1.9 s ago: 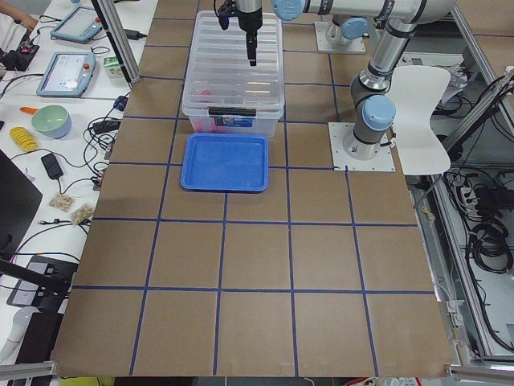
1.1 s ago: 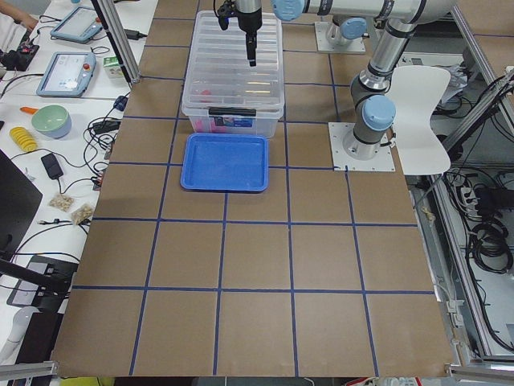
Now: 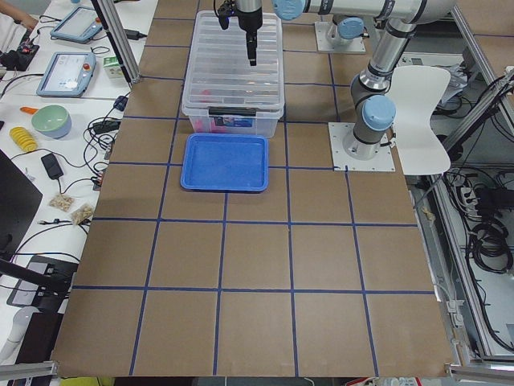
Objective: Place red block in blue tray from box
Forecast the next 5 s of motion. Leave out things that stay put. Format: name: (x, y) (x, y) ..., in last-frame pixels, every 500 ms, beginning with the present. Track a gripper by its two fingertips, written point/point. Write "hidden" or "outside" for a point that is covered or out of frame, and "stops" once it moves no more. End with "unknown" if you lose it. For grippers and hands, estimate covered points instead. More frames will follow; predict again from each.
clear plastic box lid: (234, 61) (235, 53) (236, 45) (237, 37) (238, 32) (238, 27) stops
gripper: (254, 66)/(253, 62) (252, 67)/(251, 63) (250, 68)/(250, 64) (248, 71)/(247, 67) (241, 82)/(240, 78) (234, 93)/(234, 89) (230, 101)/(231, 96) (227, 108)/(230, 103) (227, 111)/(231, 106) (227, 114)/(232, 109) (230, 116)/(234, 111)

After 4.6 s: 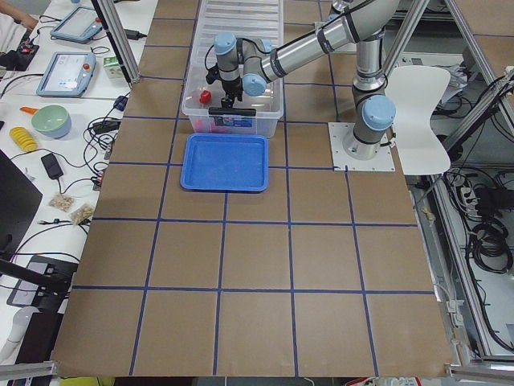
red block: hidden hidden hidden hidden hidden hidden hidden (216, 98) (218, 118) (221, 145) (222, 157)
gripper: (227, 114)/(232, 109) (230, 116)/(235, 111) (233, 118)/(237, 113) (234, 119)/(236, 115) (231, 117)/(233, 113) (228, 114)/(230, 110) (224, 109)/(225, 105) (219, 105)/(220, 100) (220, 124)/(221, 119) (223, 150)/(224, 145) (223, 163)/(224, 157)

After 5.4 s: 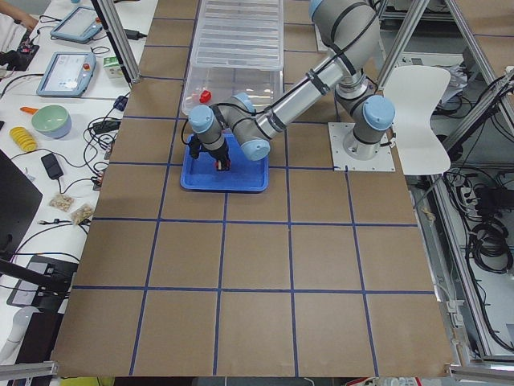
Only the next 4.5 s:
clear plastic box lid: (239, 26) (238, 26) (237, 34) (236, 44) (235, 52) (235, 59) stops
gripper: (222, 170)/(224, 165) (222, 171)/(225, 165) (220, 163)/(222, 157) (216, 154)/(219, 149) (218, 132)/(220, 128) (226, 89)/(227, 85) (236, 72)/(236, 67) (246, 64)/(246, 60) (253, 67)/(252, 63) (254, 67)/(254, 62)

